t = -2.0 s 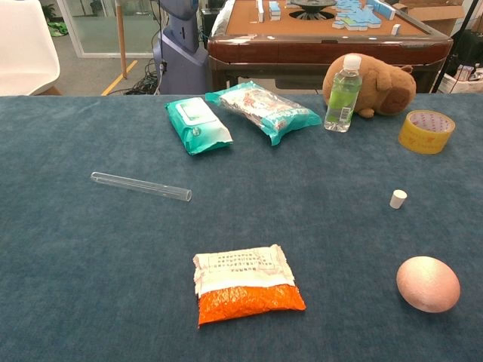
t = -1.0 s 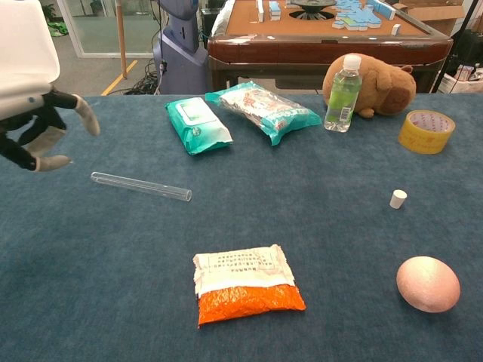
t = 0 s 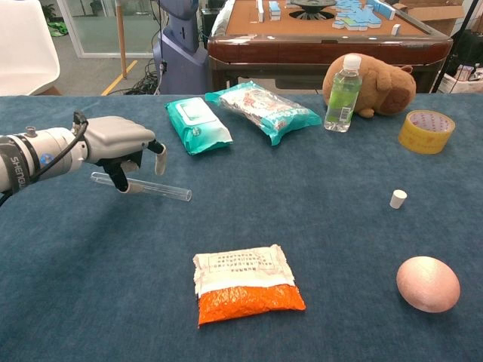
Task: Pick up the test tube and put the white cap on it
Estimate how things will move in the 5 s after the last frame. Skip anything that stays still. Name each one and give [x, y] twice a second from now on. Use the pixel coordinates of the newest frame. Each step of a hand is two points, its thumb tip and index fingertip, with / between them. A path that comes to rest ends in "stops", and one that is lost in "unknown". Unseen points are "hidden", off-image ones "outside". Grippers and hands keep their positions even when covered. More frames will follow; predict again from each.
clear glass test tube: [141, 186] [141, 186] [139, 188] [139, 185] [144, 180] [146, 169] [143, 168] [137, 170] [135, 172] stops
left robot hand: [141, 189]/[159, 173] [140, 192]/[152, 180] [139, 195]/[147, 185] [140, 192]/[146, 183] [146, 188]/[151, 178] [148, 177]/[153, 166] [145, 177]/[150, 165] [140, 178]/[144, 166] [137, 180]/[142, 168] stops
right robot hand: outside outside outside outside outside outside [450, 191]/[445, 169] [414, 198]/[411, 181] [400, 202]/[398, 190] [396, 202]/[394, 191] [395, 200]/[394, 191]

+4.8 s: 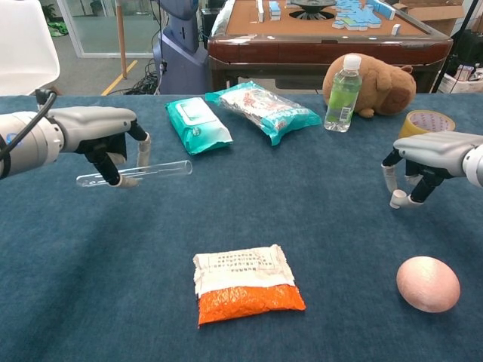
clear glass test tube: [134, 174] [134, 175] [135, 167] [158, 151] [190, 139] [204, 136] [206, 141] [206, 142] [199, 143] [177, 156] [161, 178]
small white cap: [398, 199] [398, 198] [385, 171] [327, 75] [292, 79] [272, 83] [264, 89] [267, 102] [270, 122] [245, 150] [222, 189]
left robot hand: [137, 183]/[141, 170] [137, 183]/[141, 171] [138, 175]/[142, 162] [163, 158]/[164, 147] [194, 147]/[195, 137] [208, 145]/[209, 135] [210, 148]/[211, 139] [212, 150]/[212, 140] [205, 152]/[206, 142] [184, 165]/[186, 154] [167, 187]/[171, 176]
right robot hand: [395, 201]/[393, 192] [395, 199]/[395, 191] [382, 170]/[383, 163] [327, 69]/[328, 63] [291, 70]/[293, 65] [271, 74]/[274, 69] [262, 80]/[265, 75] [255, 85]/[262, 78] [257, 80]/[269, 72] [302, 60]/[315, 54] [376, 53]/[390, 46]

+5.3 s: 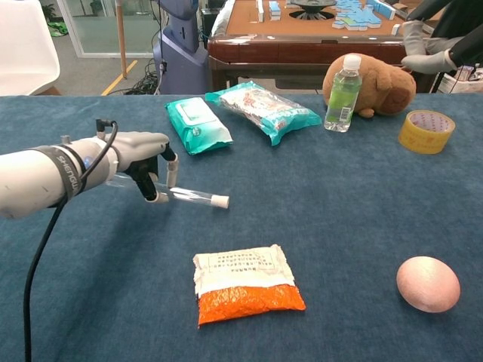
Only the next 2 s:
left robot hand: [168, 198]/[171, 188] [169, 201]/[184, 176] [126, 152]/[147, 118] [16, 138]/[39, 95] outside

